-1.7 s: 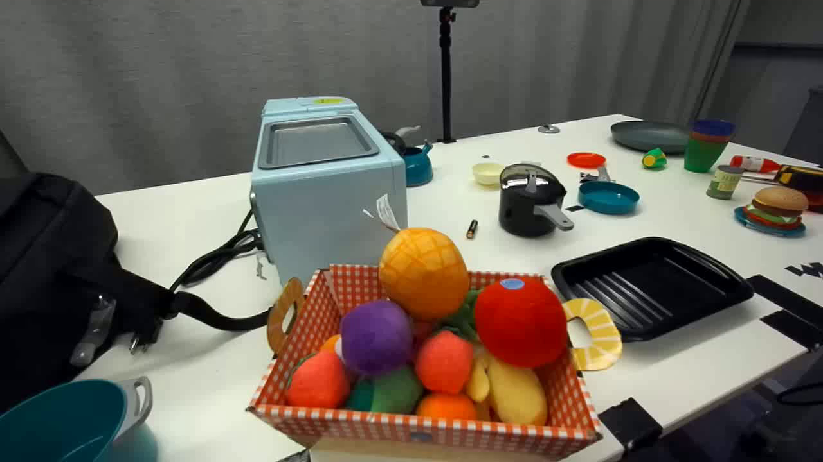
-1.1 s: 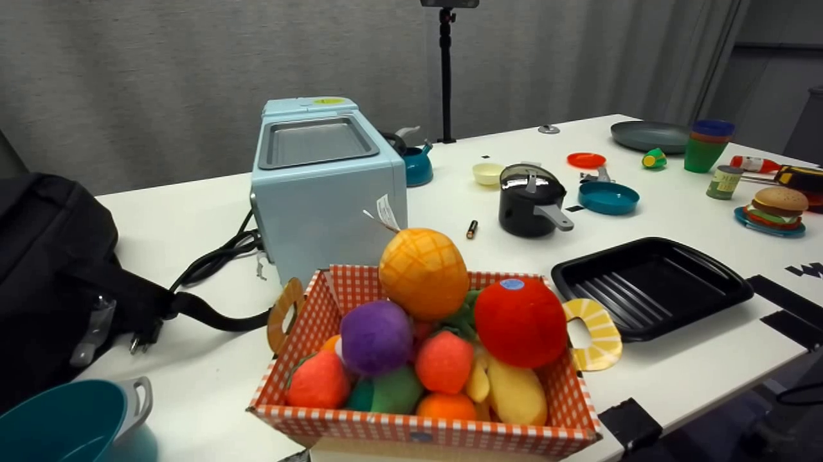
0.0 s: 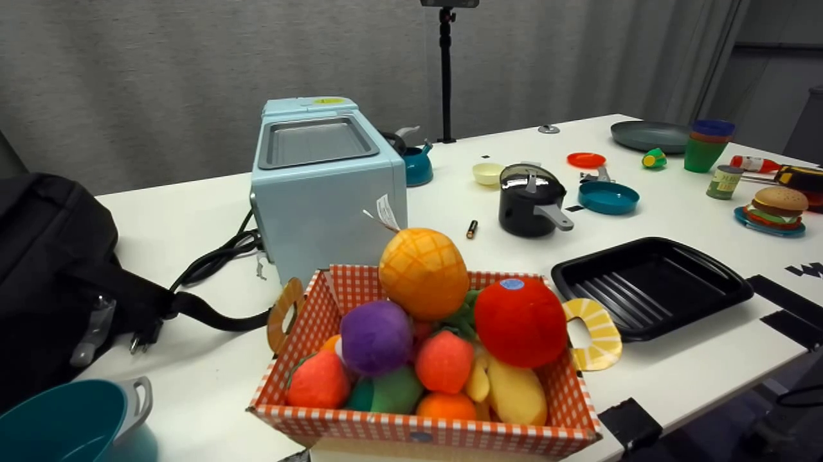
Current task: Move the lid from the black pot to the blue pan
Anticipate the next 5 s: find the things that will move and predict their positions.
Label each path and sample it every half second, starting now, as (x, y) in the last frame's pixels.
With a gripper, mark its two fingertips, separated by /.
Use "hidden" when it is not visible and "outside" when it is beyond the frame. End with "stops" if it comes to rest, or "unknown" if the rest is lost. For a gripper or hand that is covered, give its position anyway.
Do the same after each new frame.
gripper: outside outside (732, 85)/(701, 94) (669, 97)/(628, 104) (667, 98)/(626, 105) (638, 118)/(595, 126) (589, 146)/(542, 152) (565, 158)/(518, 164) (558, 167)/(512, 173) (553, 171)/(517, 176) (537, 173)/(526, 174)

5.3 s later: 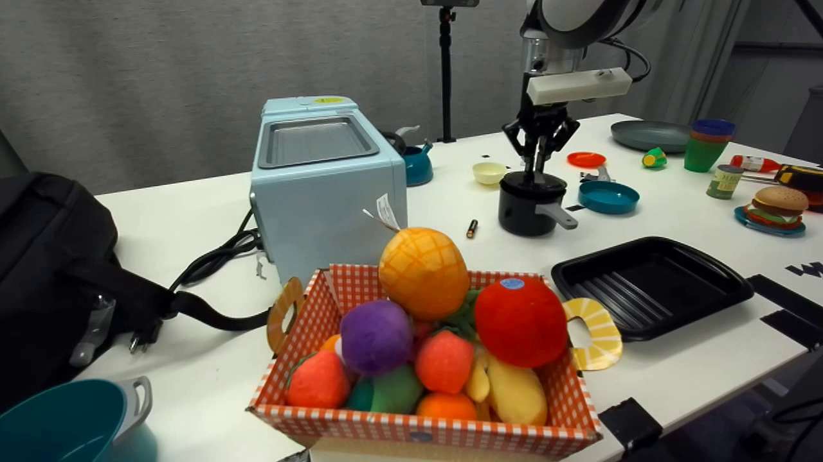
transparent lid with gray knob: (534, 182) (549, 170) (583, 173) (618, 176) (619, 176) (607, 178) (605, 185) stops
gripper: (538, 173)/(530, 174) (551, 163)/(543, 164) (595, 160)/(586, 161) (627, 169)/(618, 170) (626, 169)/(617, 170) (609, 170)/(600, 170) (608, 182)/(600, 183) (608, 182)/(600, 183) (614, 181)/(605, 182) (628, 180)/(600, 184) (636, 159)/(589, 164)

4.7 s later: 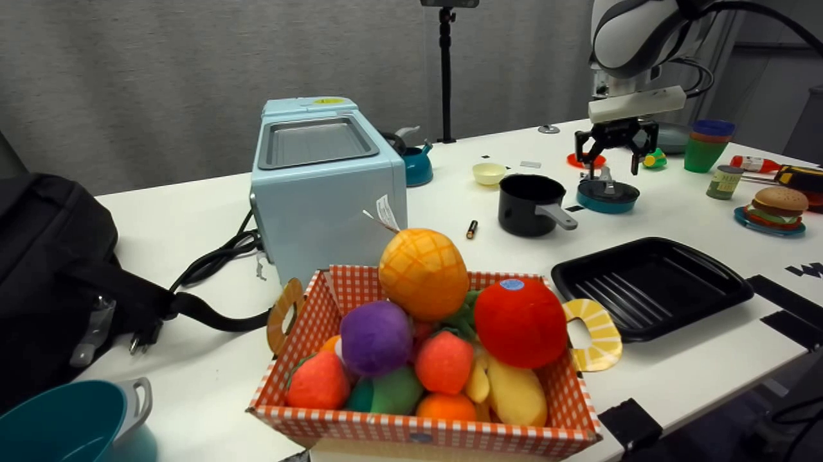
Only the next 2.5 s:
gripper: (633, 174)/(594, 179) (639, 145)/(592, 148) (656, 115)/(607, 116) (683, 91)/(632, 89) (696, 88)/(643, 86) (696, 88)/(643, 86)

